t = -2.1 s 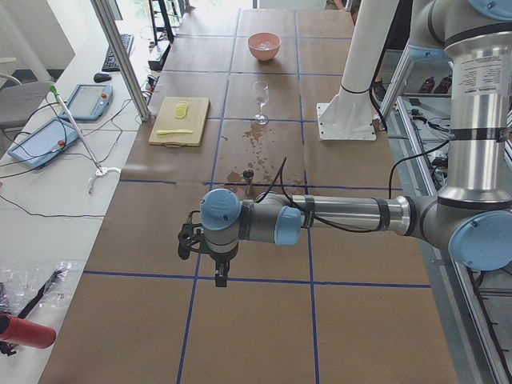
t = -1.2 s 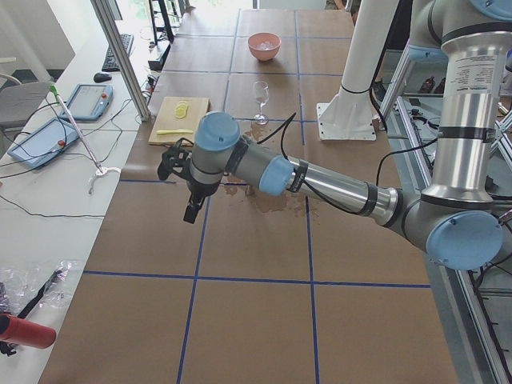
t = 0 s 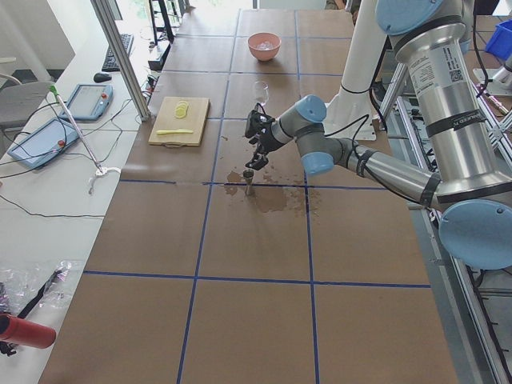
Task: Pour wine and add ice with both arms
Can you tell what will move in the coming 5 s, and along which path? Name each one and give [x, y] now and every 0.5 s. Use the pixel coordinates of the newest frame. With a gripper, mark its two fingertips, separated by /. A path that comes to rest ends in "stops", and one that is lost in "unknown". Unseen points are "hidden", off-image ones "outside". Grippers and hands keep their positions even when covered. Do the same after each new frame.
steel jigger: [248, 182] [248, 182] [248, 182] [248, 182] [248, 182] [248, 182] [248, 182] [248, 182] [247, 163] [246, 140] [246, 117]
robot's left gripper: [248, 166]/[251, 145] [269, 176]/[269, 156] [271, 187]/[270, 170] [263, 191]/[262, 175] [252, 191]/[251, 177] [243, 191]/[242, 178] [241, 189]/[240, 180] [241, 189]/[240, 182] [239, 174]/[239, 170] [238, 149]/[238, 145] [238, 126]/[238, 122]

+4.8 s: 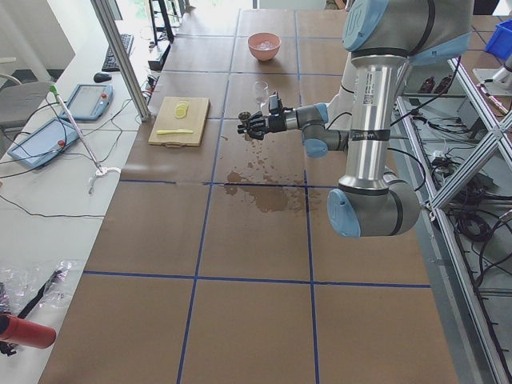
steel jigger: [246, 125] [247, 103] [248, 82] [251, 84] [253, 85] [255, 86] [260, 87] [260, 87] stops
robot's left gripper: [238, 132]/[238, 129] [238, 114]/[238, 111] [240, 89]/[241, 86] [244, 82]/[246, 80] [244, 89]/[245, 87] [248, 91]/[249, 90] [252, 91]/[253, 91] [251, 91]/[252, 92] [250, 88]/[251, 90] [249, 86]/[250, 89] [249, 84]/[249, 87]

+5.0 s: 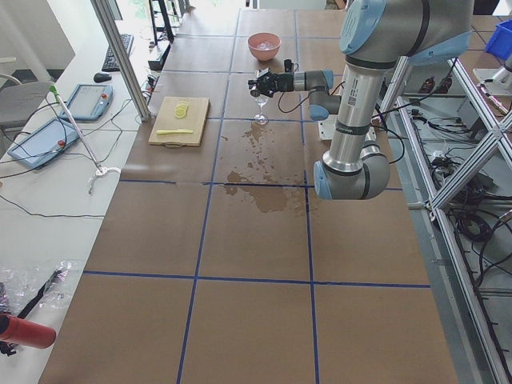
steel jigger: [258, 83] [260, 83] [261, 82] [263, 81] [264, 82] [265, 97] [266, 113] [264, 123] [262, 133] [259, 143] [254, 151]
robot's left gripper: [249, 84]/[249, 87] [250, 83]/[250, 87] [252, 86]/[253, 88] [254, 85]/[255, 84] [256, 84]/[257, 81] [258, 90]/[259, 87] [257, 116]/[258, 113] [256, 131]/[257, 128] [254, 139]/[255, 136] [251, 144]/[252, 142] [246, 155]/[247, 153]
robot's right gripper: [248, 10]/[249, 6] [248, 10]/[248, 6] [248, 10]/[248, 6] [248, 10]/[248, 6] [248, 10]/[248, 6] [248, 10]/[248, 6] [248, 10]/[248, 6] [248, 11]/[248, 7] [248, 19]/[249, 14] stops

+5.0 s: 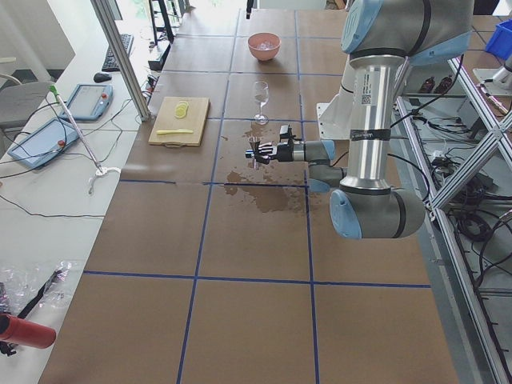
steel jigger: [254, 151] [253, 156] [251, 160] [250, 162] [250, 162] [250, 162] [250, 162] [250, 162] [250, 161] [250, 163] [250, 169]
robot's left gripper: [246, 155]/[247, 153] [246, 157]/[247, 153] [244, 165]/[244, 162] [243, 167]/[243, 164] [243, 167]/[243, 164] [243, 167]/[243, 163] [243, 167]/[243, 164] [242, 167]/[243, 163] [242, 165]/[243, 162] [243, 168]/[243, 165] [243, 175]/[244, 171]
robot's right gripper: [249, 22]/[250, 16] [249, 22]/[250, 17] [251, 25]/[253, 19] [256, 36]/[258, 30] [259, 45]/[262, 38] [262, 51]/[265, 43] [263, 52]/[265, 45] [263, 52]/[264, 48] [263, 50]/[264, 48] [263, 45]/[264, 43] [263, 43]/[263, 41]

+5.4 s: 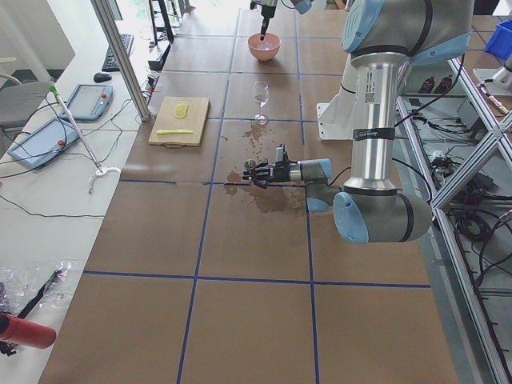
robot's left gripper: [243, 177]/[244, 174] [244, 179]/[244, 176] [244, 179]/[244, 176] [244, 182]/[245, 175] [244, 182]/[246, 174] [245, 183]/[250, 168] [246, 187]/[252, 173] [252, 186]/[259, 172] [258, 183]/[266, 169] [257, 183]/[265, 169] [257, 177]/[266, 162]

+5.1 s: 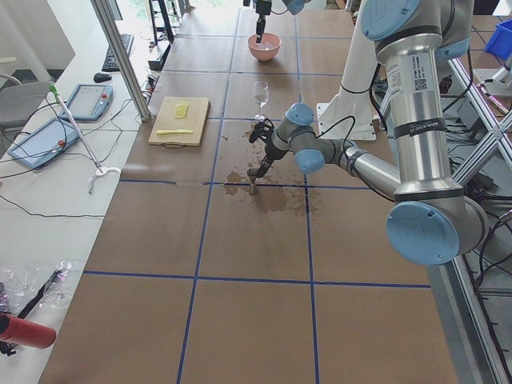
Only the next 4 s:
clear ice cube: [258, 43] [262, 59] [265, 74] [268, 85] [266, 84] [264, 82] [262, 82] [262, 89] [261, 95]
robot's left gripper: [257, 176]/[266, 161] [246, 180]/[258, 165] [237, 181]/[250, 168] [236, 182]/[250, 168] [236, 182]/[249, 168] [235, 182]/[249, 168] [235, 182]/[249, 168] [235, 184]/[248, 170] [231, 198]/[246, 181]
robot's right gripper: [259, 46]/[260, 46] [257, 60]/[258, 60] [266, 79]/[267, 79] [269, 87]/[270, 86] [265, 84]/[266, 83] [264, 83]/[265, 83] [263, 81]/[265, 80] [257, 72]/[261, 69] [252, 60]/[254, 52]

